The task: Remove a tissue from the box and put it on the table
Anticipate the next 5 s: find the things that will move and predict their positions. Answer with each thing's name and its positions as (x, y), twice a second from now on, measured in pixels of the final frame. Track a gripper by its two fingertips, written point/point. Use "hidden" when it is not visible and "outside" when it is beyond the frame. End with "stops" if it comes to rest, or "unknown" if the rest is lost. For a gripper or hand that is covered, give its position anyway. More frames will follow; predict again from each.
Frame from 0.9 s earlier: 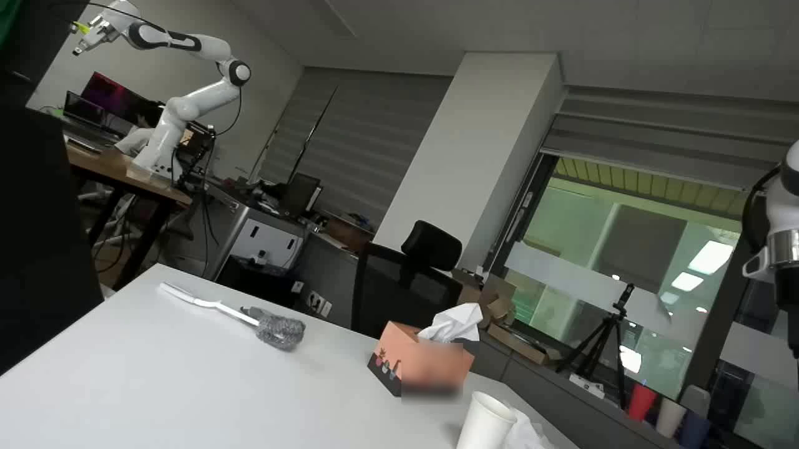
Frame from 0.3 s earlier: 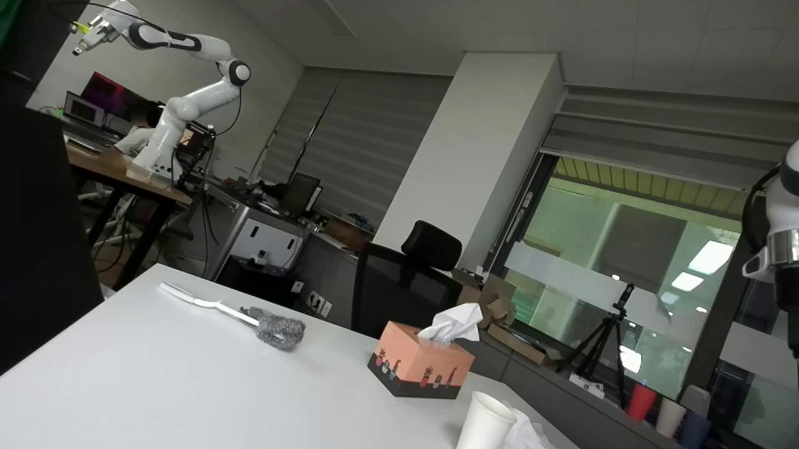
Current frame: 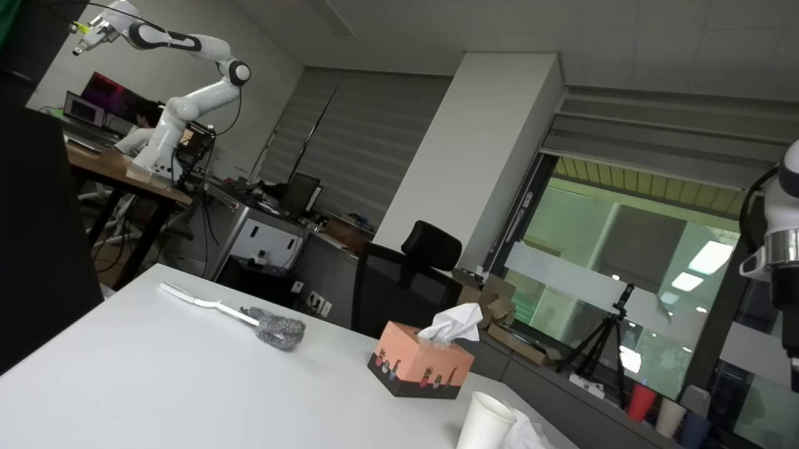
gripper: outside (705, 365)/(683, 359) (616, 335)/(587, 320) (614, 334)/(585, 319) (612, 334)/(583, 320) (572, 336)/(543, 325) (538, 330)/(509, 314) (519, 321)/(492, 302) (507, 309)/(484, 289) (503, 306)/(481, 285) (503, 315)/(479, 293)

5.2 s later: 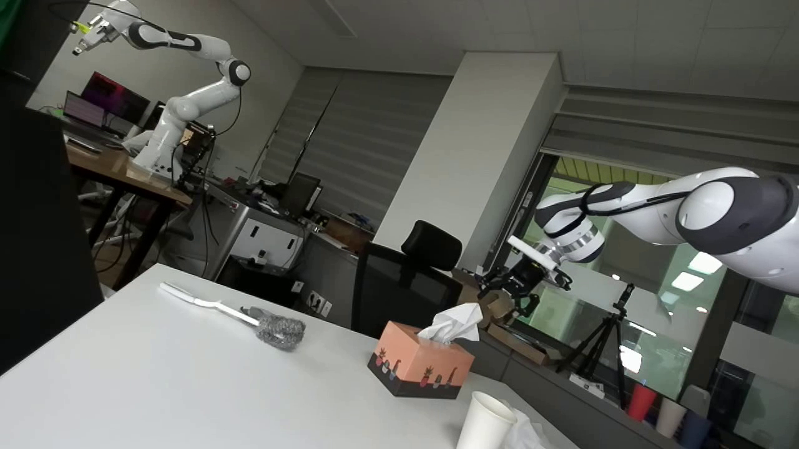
white tissue: (452, 324) (452, 324) (453, 325) (454, 325) (480, 313) (513, 298) (546, 283) (627, 359) (652, 402) (655, 438) (619, 442)
gripper: (504, 321)/(480, 300) (496, 332)/(478, 316) (486, 333)/(481, 327) (481, 328)/(481, 328) (474, 287)/(474, 287) (508, 240)/(508, 240) (585, 267)/(585, 267) (649, 314)/(648, 314) (665, 351)/(665, 351) (675, 400)/(674, 401) (632, 411)/(631, 411)

